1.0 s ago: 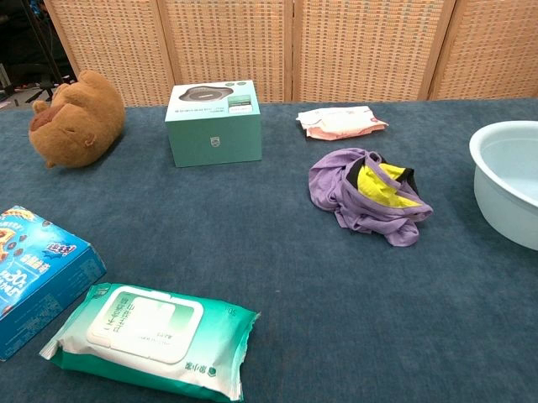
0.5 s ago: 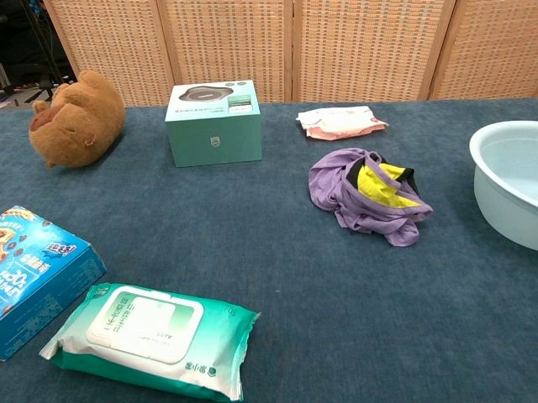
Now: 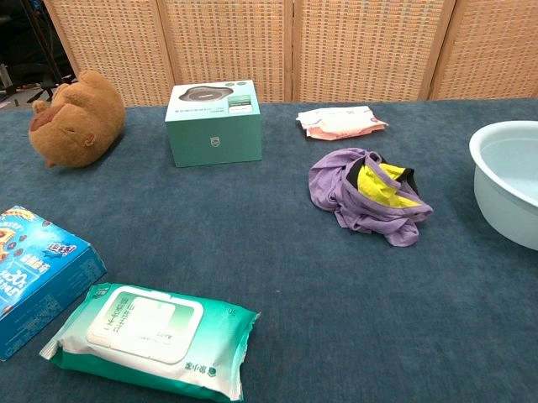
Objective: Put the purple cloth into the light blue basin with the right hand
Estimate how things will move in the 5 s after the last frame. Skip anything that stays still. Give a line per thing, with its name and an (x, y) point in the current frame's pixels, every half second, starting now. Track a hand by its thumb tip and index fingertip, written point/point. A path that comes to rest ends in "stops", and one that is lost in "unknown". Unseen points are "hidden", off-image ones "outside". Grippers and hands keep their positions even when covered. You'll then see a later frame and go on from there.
purple cloth with yellow and black patch: (369, 195) (369, 195) (369, 195) (369, 195) (369, 195) (369, 195) (369, 196) (370, 197) (381, 210) (388, 214) (380, 201)
right robot hand: outside outside (461, 228)/(406, 125) (374, 208)/(335, 123) (353, 210)/(320, 137) (351, 224)/(321, 154) (340, 235)/(314, 165) (344, 235)/(320, 165) (346, 230)/(342, 194) (345, 223)/(350, 191) (335, 202)/(343, 170)

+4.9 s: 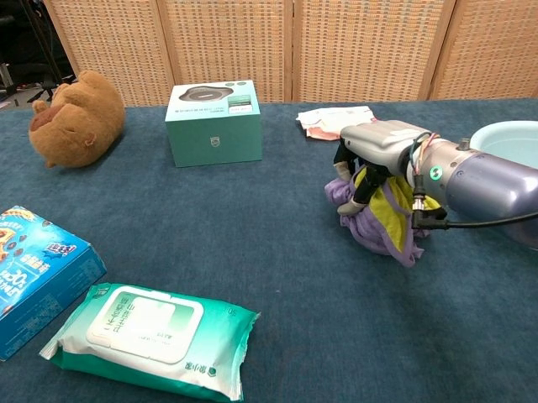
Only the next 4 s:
purple cloth with yellow and black patch: (383, 210) (366, 167) (402, 77) (495, 81) hidden hidden (523, 170) stops
right robot hand: (340, 212)/(347, 181) (319, 162)/(327, 126) (352, 72)/(362, 32) (463, 67)/(480, 25) outside outside outside outside outside

